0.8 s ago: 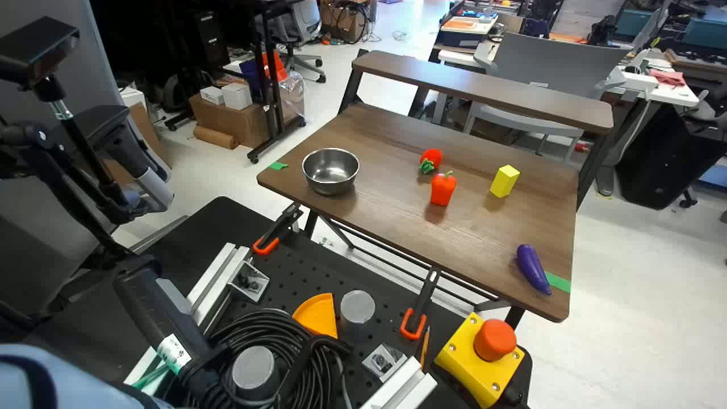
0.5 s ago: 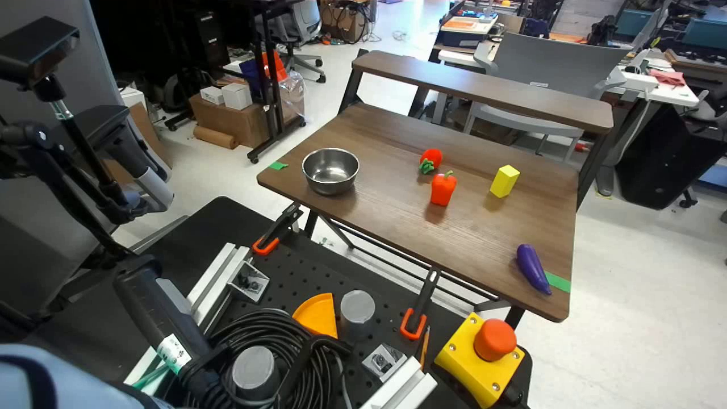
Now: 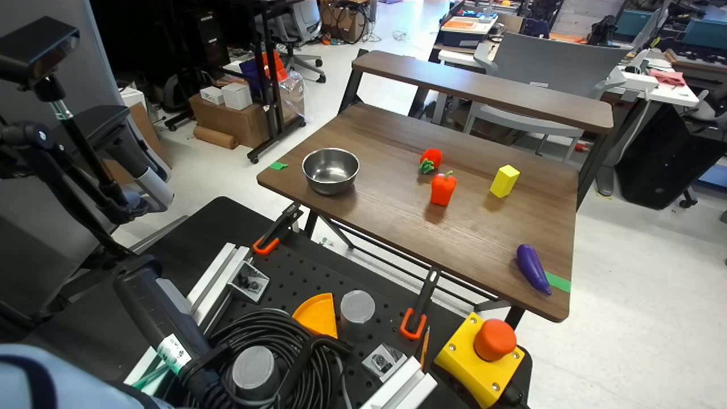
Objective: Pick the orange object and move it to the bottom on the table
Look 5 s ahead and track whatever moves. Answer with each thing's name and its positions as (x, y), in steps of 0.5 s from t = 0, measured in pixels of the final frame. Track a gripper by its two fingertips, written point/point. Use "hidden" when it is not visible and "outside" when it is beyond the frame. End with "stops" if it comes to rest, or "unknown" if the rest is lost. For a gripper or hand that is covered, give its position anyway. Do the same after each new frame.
orange bell pepper: (443, 189) (443, 189) (443, 189) (443, 189) (443, 189) (443, 189) (443, 189) (443, 189) (442, 183) (435, 182) (407, 202)
gripper: outside outside outside (456, 40)/(385, 25) (489, 103)/(433, 86) (494, 145)/(448, 128) (478, 175)/(437, 158) (460, 195)/(422, 179) (447, 195)/(428, 187) (447, 193)/(427, 184) (413, 218)/(394, 208)

